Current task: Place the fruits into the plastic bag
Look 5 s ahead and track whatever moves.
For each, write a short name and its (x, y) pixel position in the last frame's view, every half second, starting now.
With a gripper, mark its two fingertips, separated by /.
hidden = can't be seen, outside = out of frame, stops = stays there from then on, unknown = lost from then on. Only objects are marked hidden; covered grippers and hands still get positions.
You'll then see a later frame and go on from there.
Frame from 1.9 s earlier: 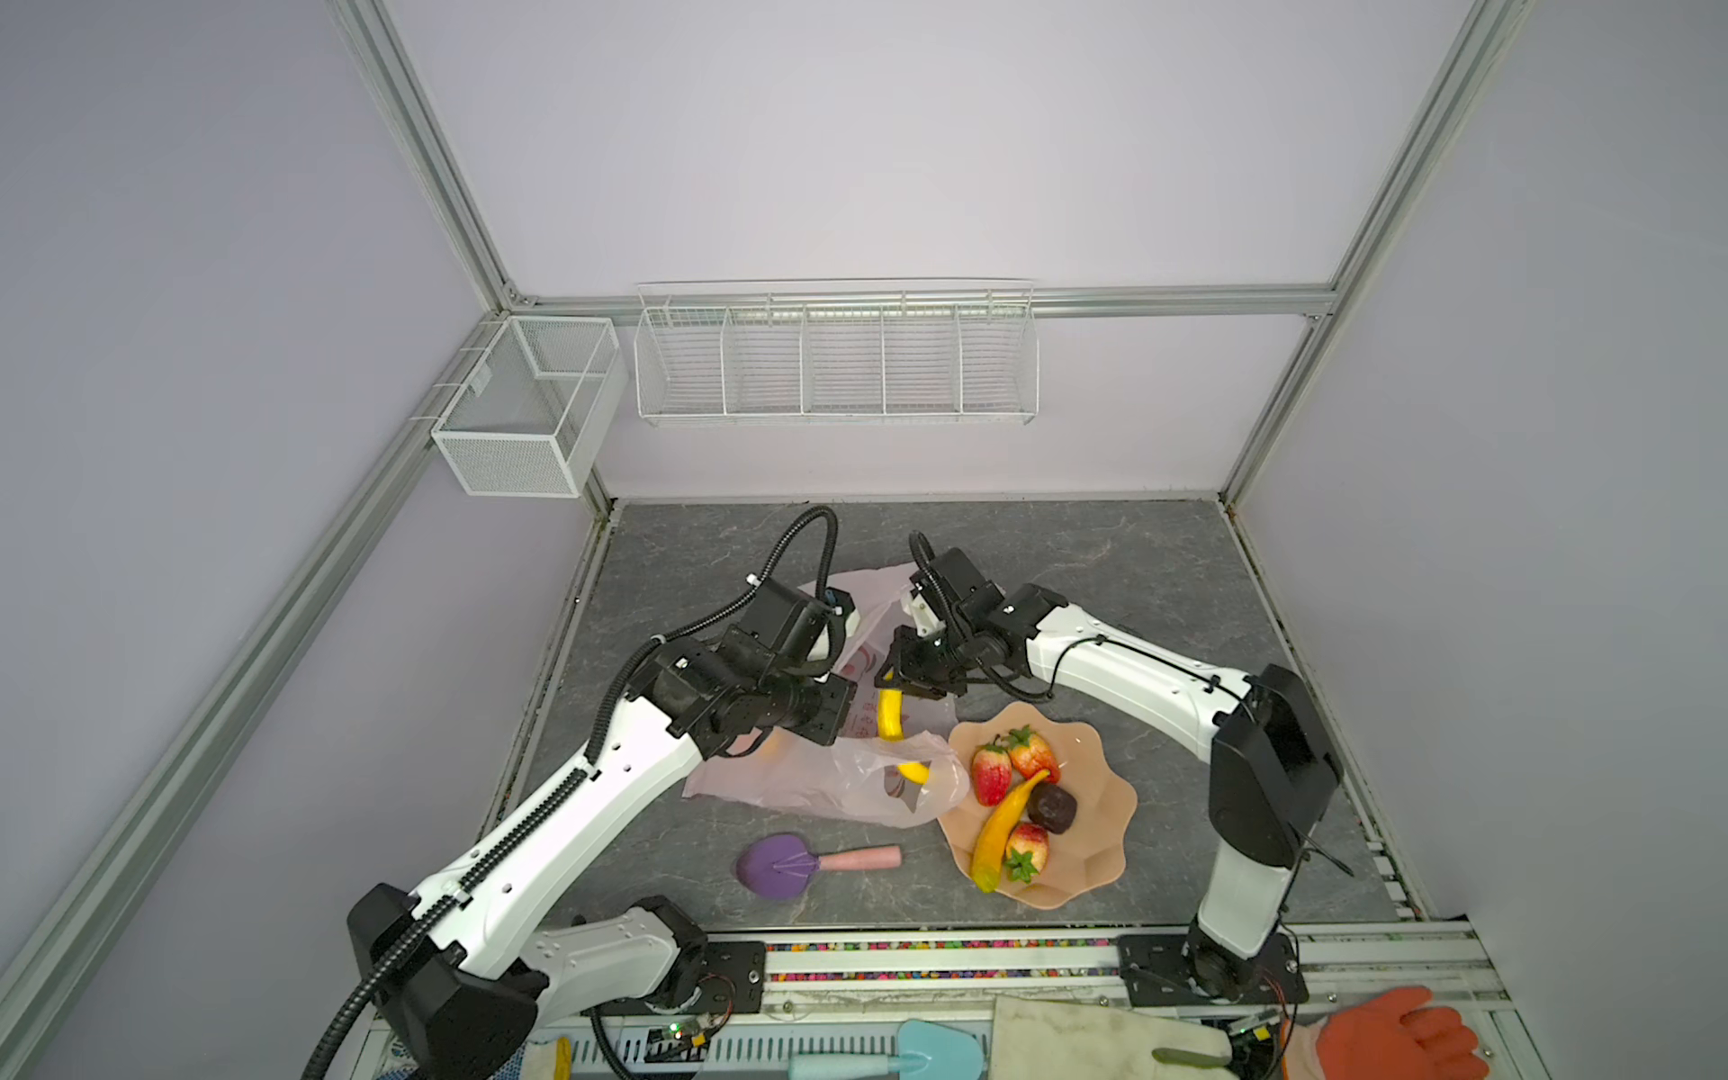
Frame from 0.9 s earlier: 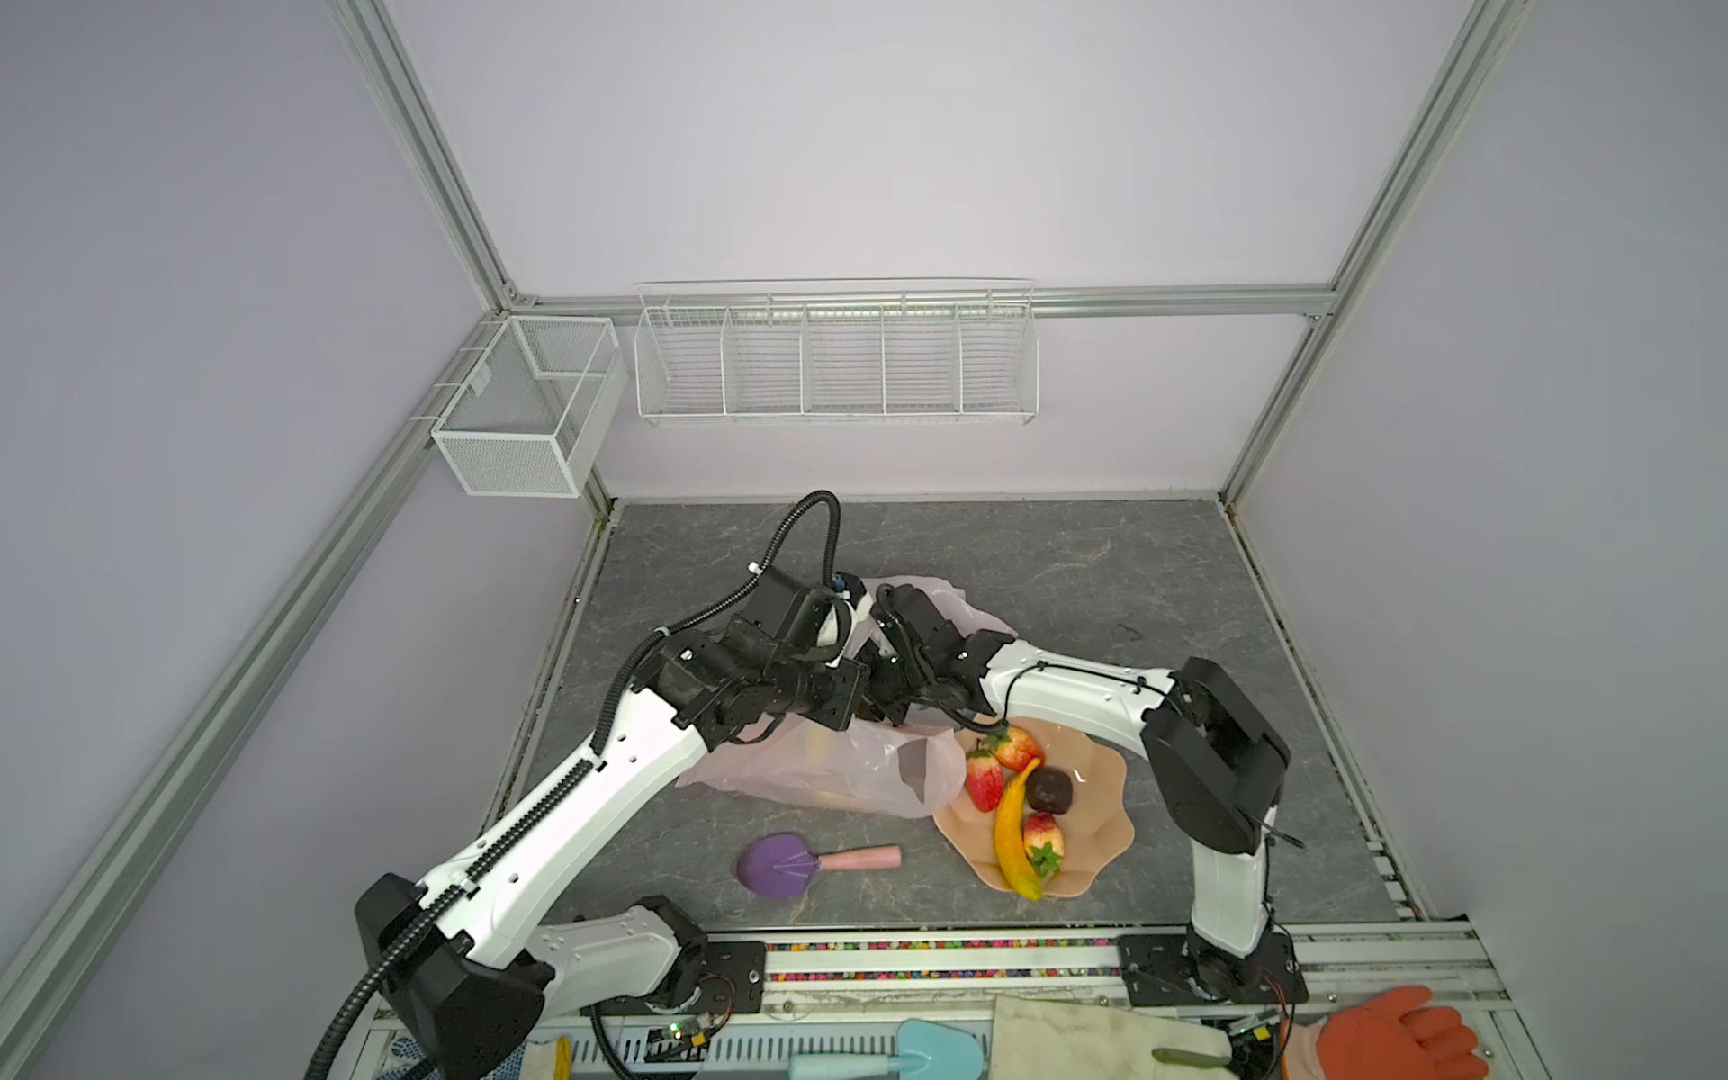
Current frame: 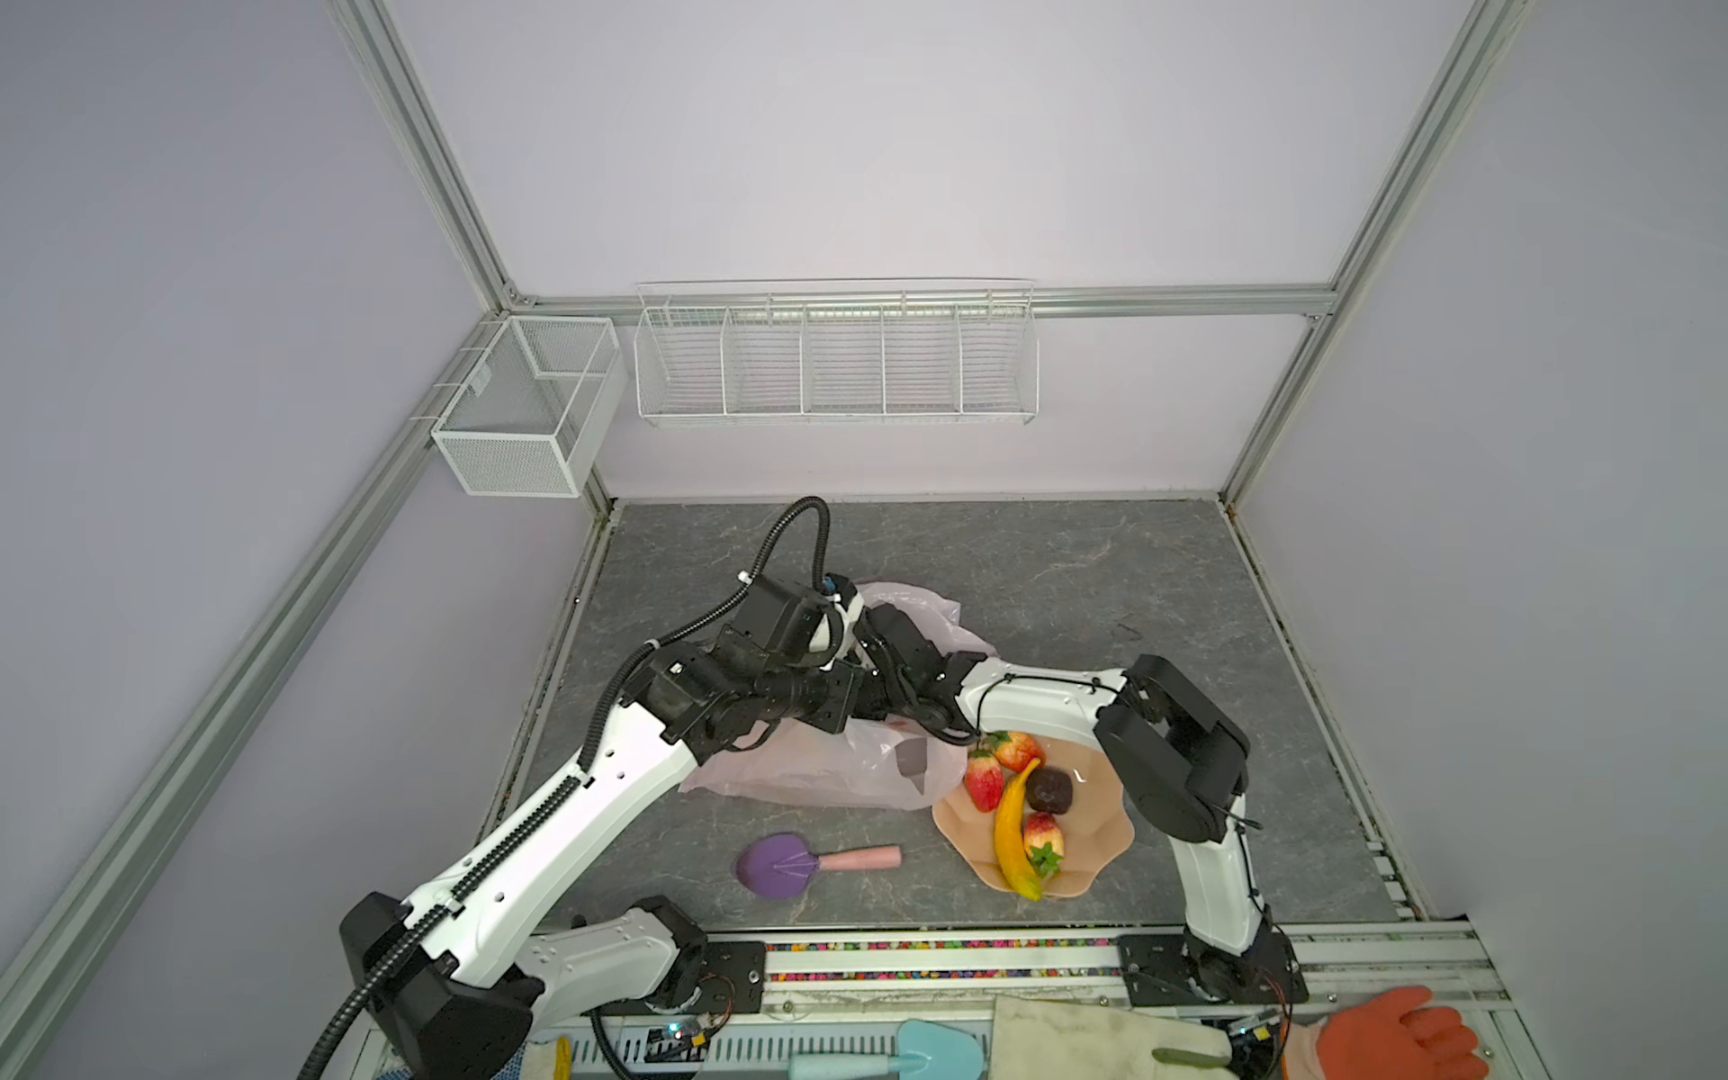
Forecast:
robot's right gripper: (785, 682)/(821, 731) (801, 678)/(844, 723) (845, 702)/(898, 738) (893, 703)/(954, 726) (930, 709)/(998, 723) (982, 775)/(1039, 783) (987, 818)/(1033, 822) (989, 850)/(1034, 853) (989, 861)/(1028, 864) (994, 869)/(1026, 870) (1007, 862)/(1027, 864)

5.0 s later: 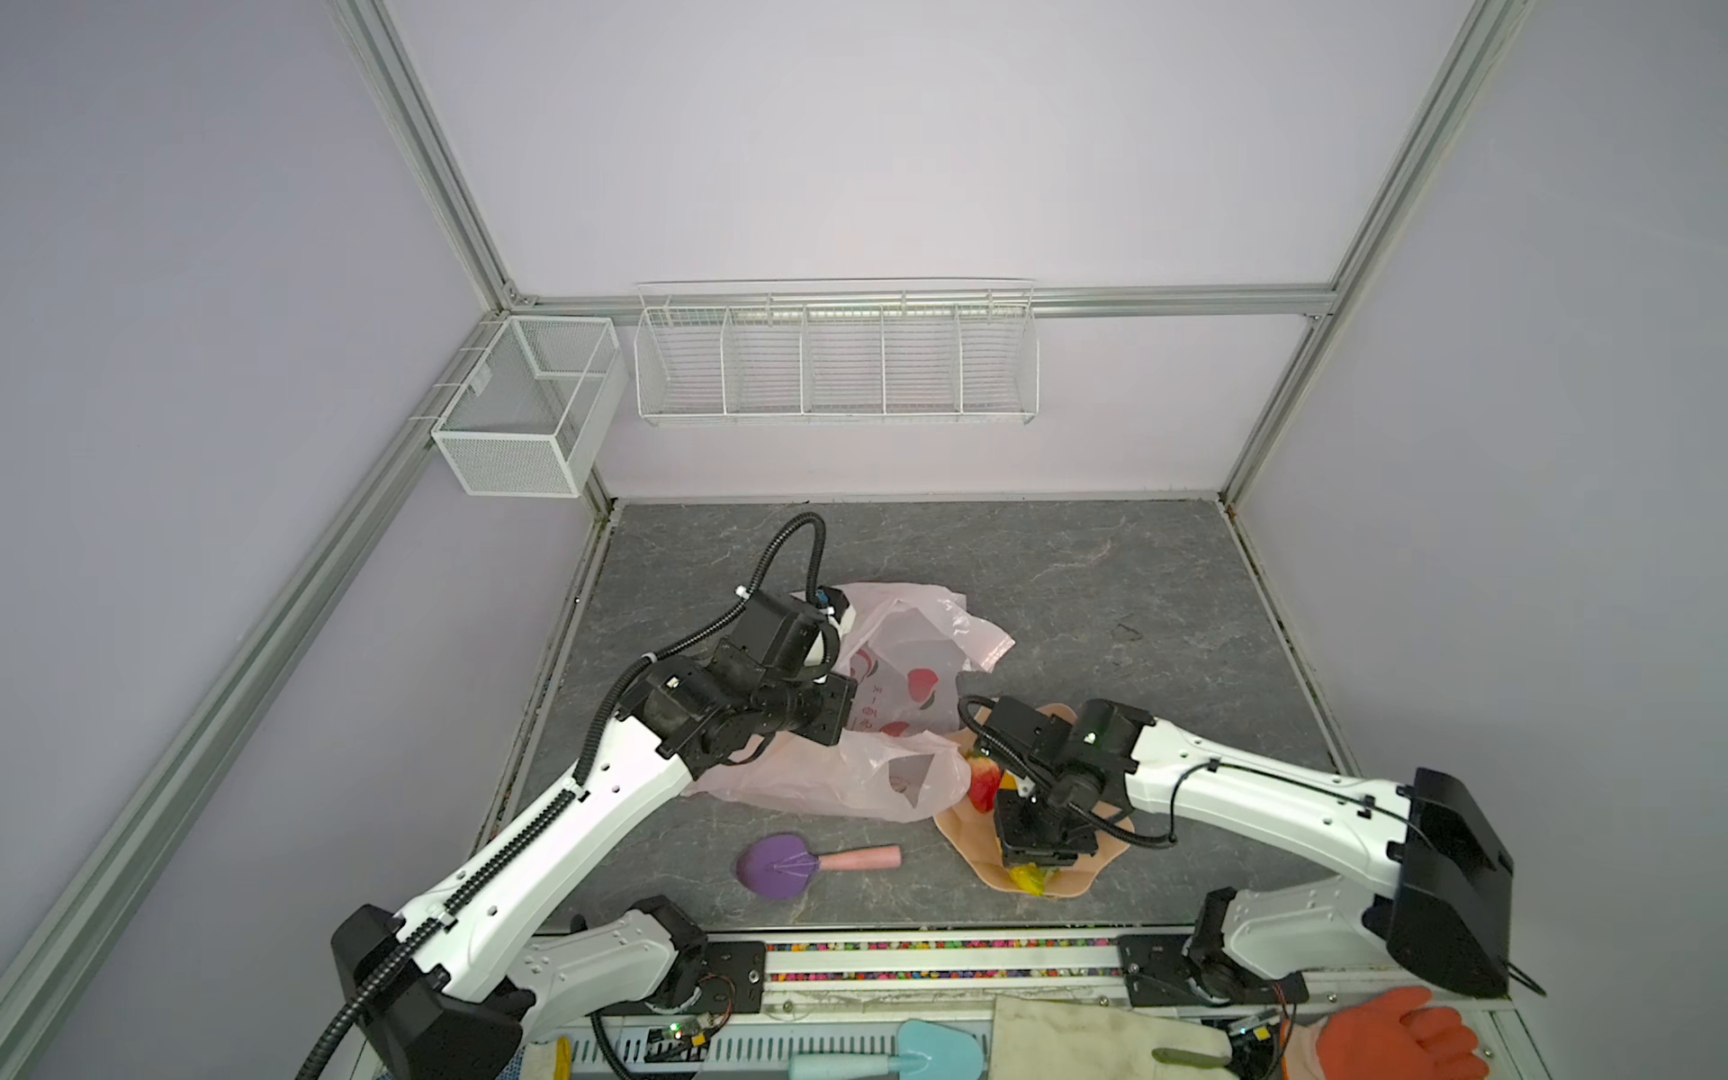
yellow banana: (1015, 829) (1011, 809) (991, 781) (964, 751) hidden hidden hidden hidden hidden hidden hidden
robot's right gripper: (1007, 862)/(1027, 864) (1012, 837)/(1031, 835) (1006, 812)/(1023, 802) (973, 777)/(987, 764) (931, 748)/(945, 737) (864, 739)/(879, 735) (794, 723)/(808, 725) (770, 715)/(800, 724) (781, 748)/(827, 761) (839, 745)/(891, 755) (897, 730)/(957, 733)

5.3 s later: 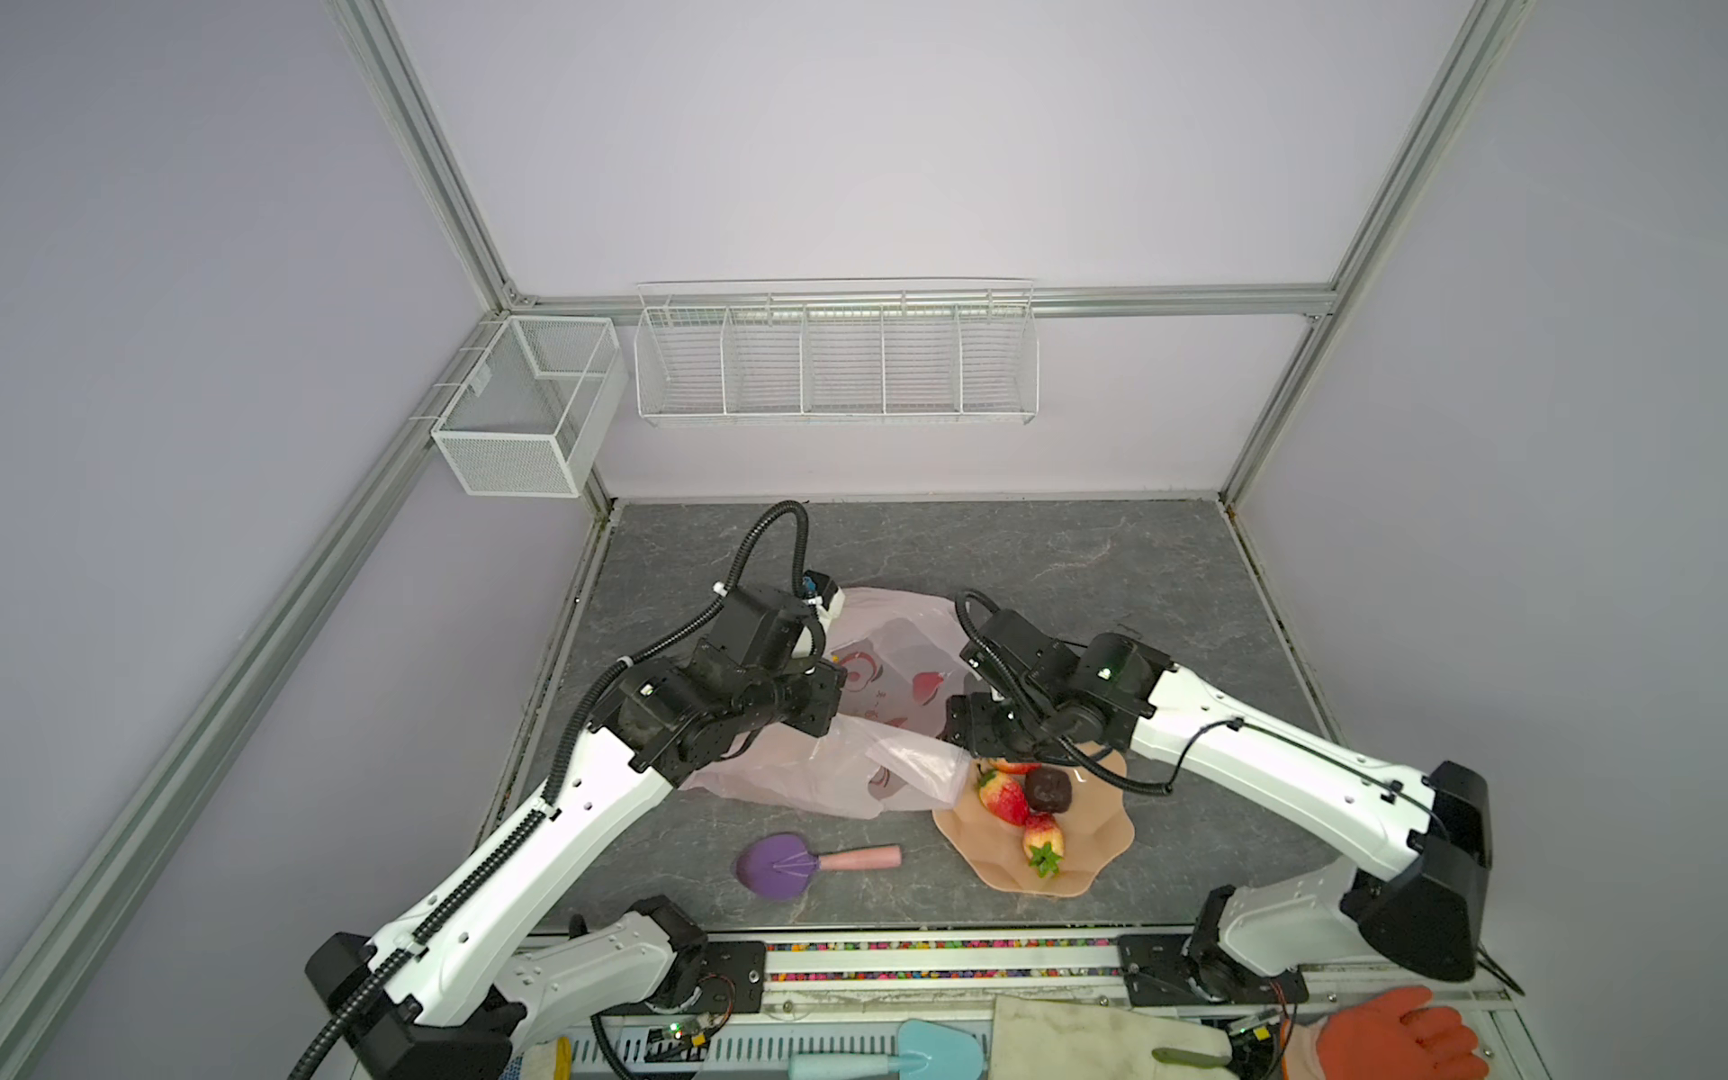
robot's right gripper: (945, 742)/(1010, 743) (966, 770)/(1030, 768) (990, 753)/(1057, 755) (948, 702)/(1007, 710) (1001, 688)/(1066, 706) (1044, 777)/(1112, 789) (1014, 783)/(1075, 791) (1019, 783)/(1072, 789) (1027, 785)/(1068, 789) (1039, 754)/(1079, 760) (992, 735)/(1029, 725)

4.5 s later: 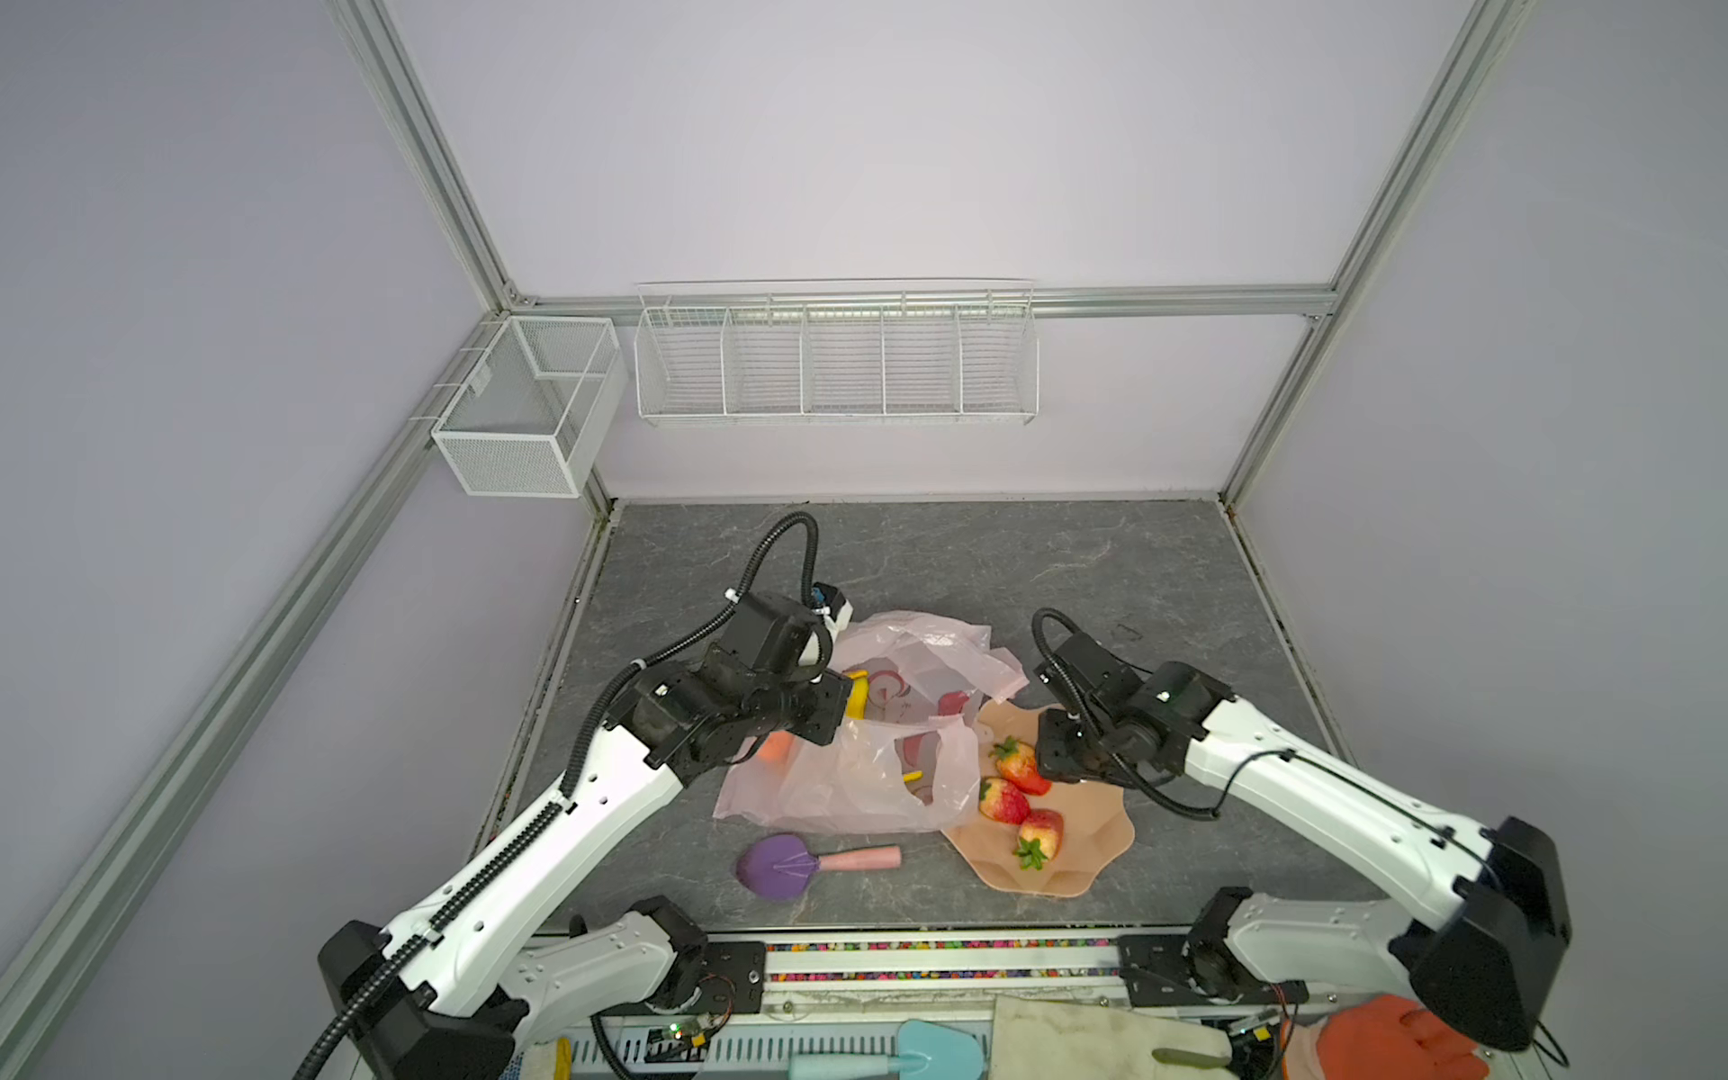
robot's right gripper: (1039, 754)/(1079, 760) (992, 735)/(1029, 725) (938, 750)/(968, 726) (892, 758)/(921, 737) (829, 747)/(859, 741) (803, 747)/(836, 750) (809, 746)/(864, 753) (871, 743)/(932, 746) (912, 709)/(978, 709) (941, 683)/(1009, 688) (996, 743)/(1066, 745)

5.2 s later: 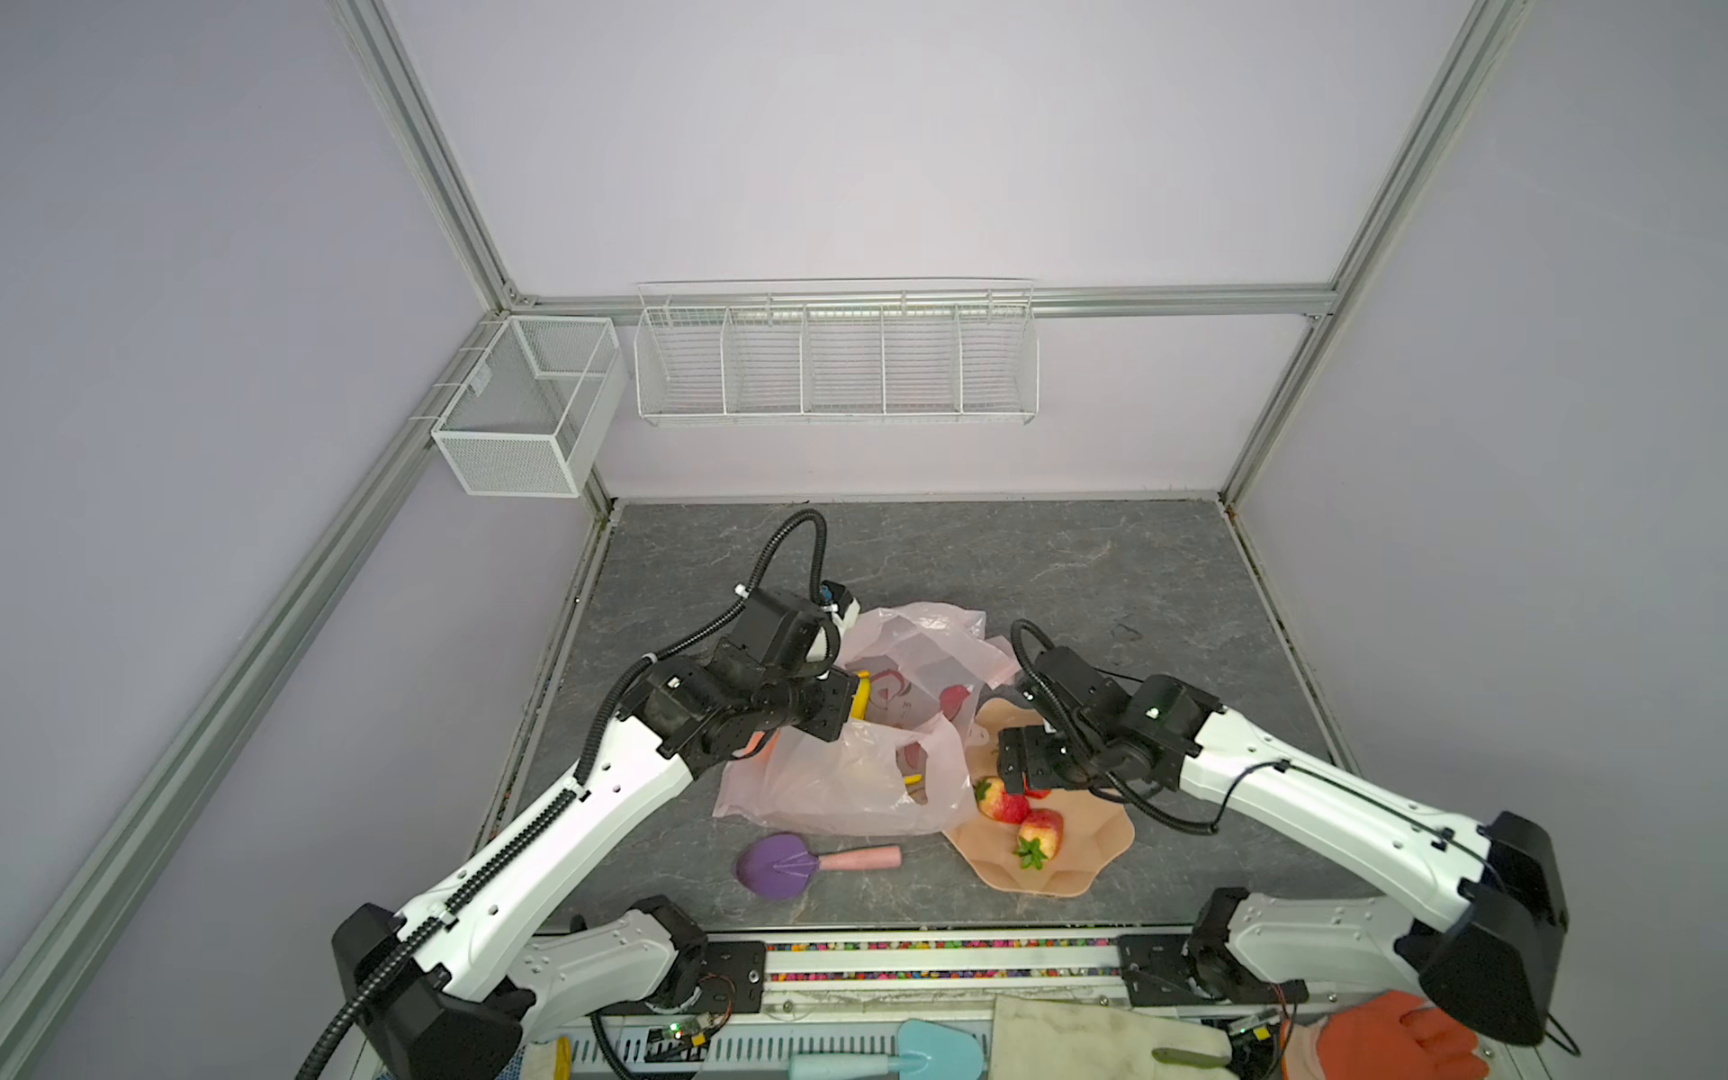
robot's right gripper: (1000, 768)/(1068, 766) (995, 781)/(1053, 773) (997, 777)/(1050, 767) (1004, 772)/(1045, 764) (1008, 754)/(1045, 748) (1006, 738)/(1040, 730) (958, 748)/(987, 728) (923, 734)/(950, 714) (883, 725)/(912, 716) (852, 717)/(880, 721) (814, 733)/(842, 743)

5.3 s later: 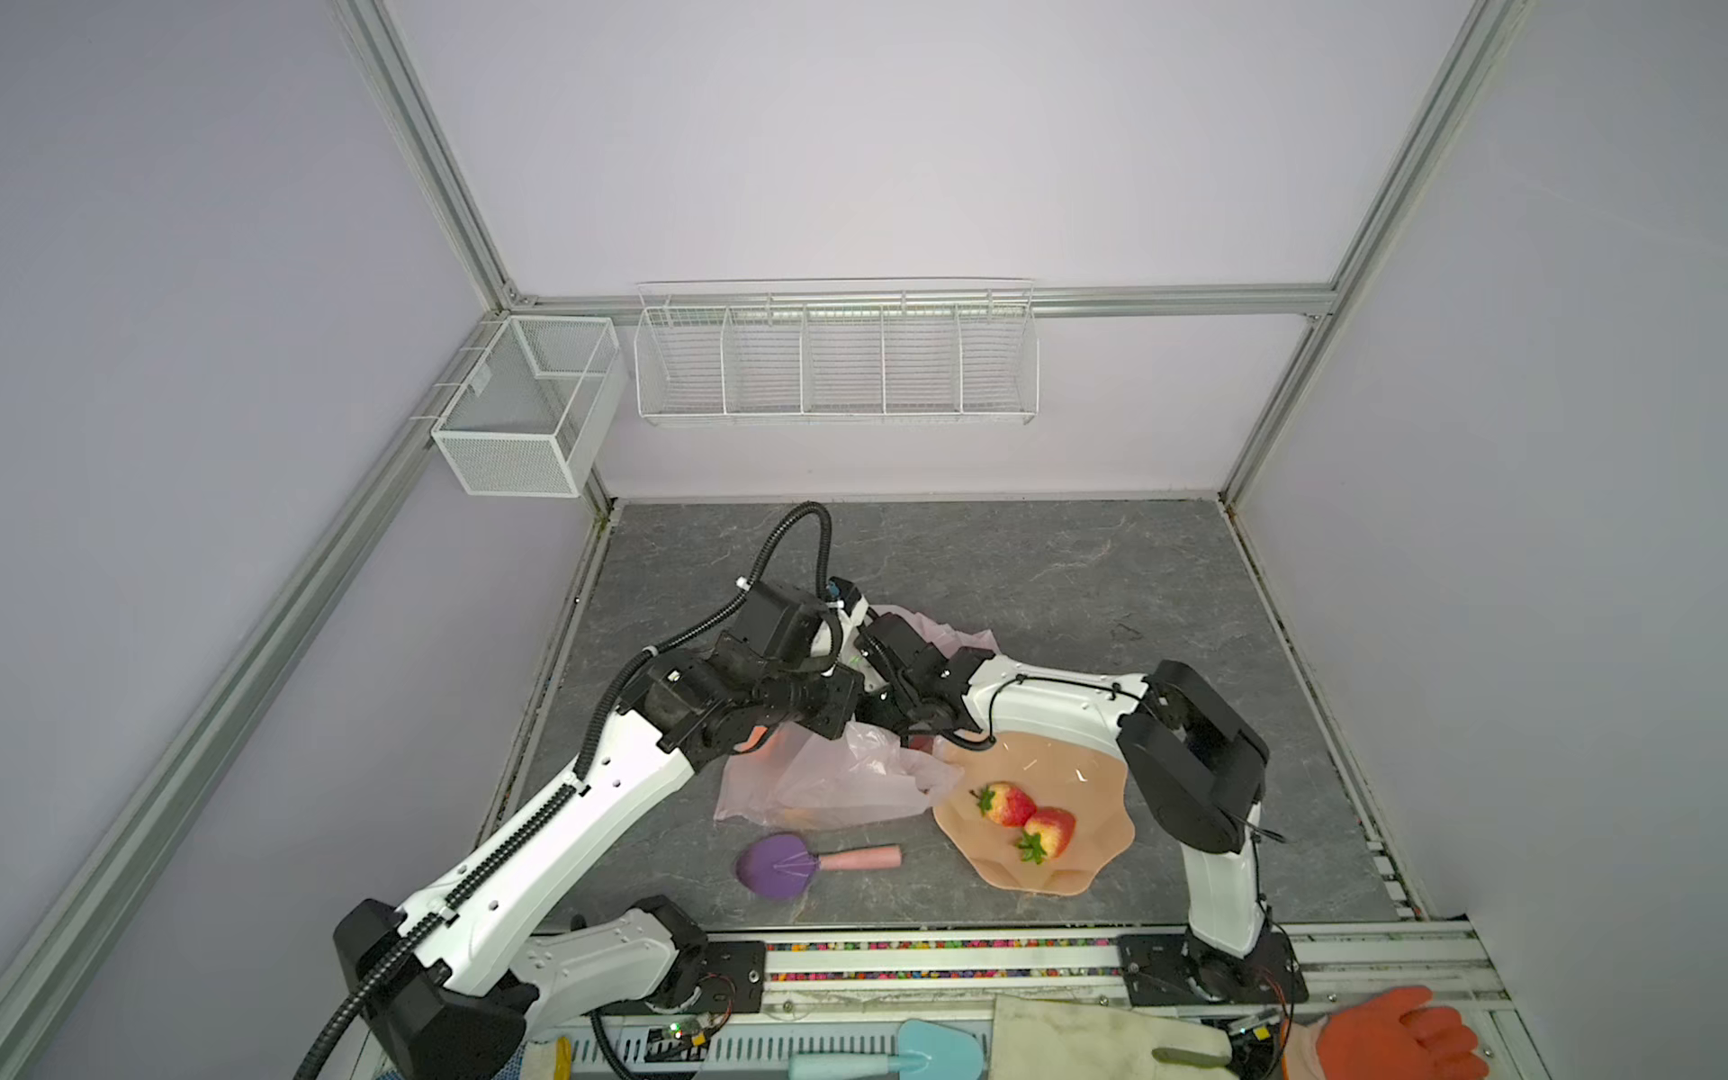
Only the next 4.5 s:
robot's right gripper: (803, 732)/(849, 751) (823, 725)/(877, 742) (882, 724)/(942, 731) (934, 699)/(997, 697) (974, 715)/(1039, 714) (988, 741)/(1052, 741) (981, 803)/(1045, 789) (982, 823)/(1043, 800) (986, 827)/(1048, 801) (992, 806)/(1040, 789)

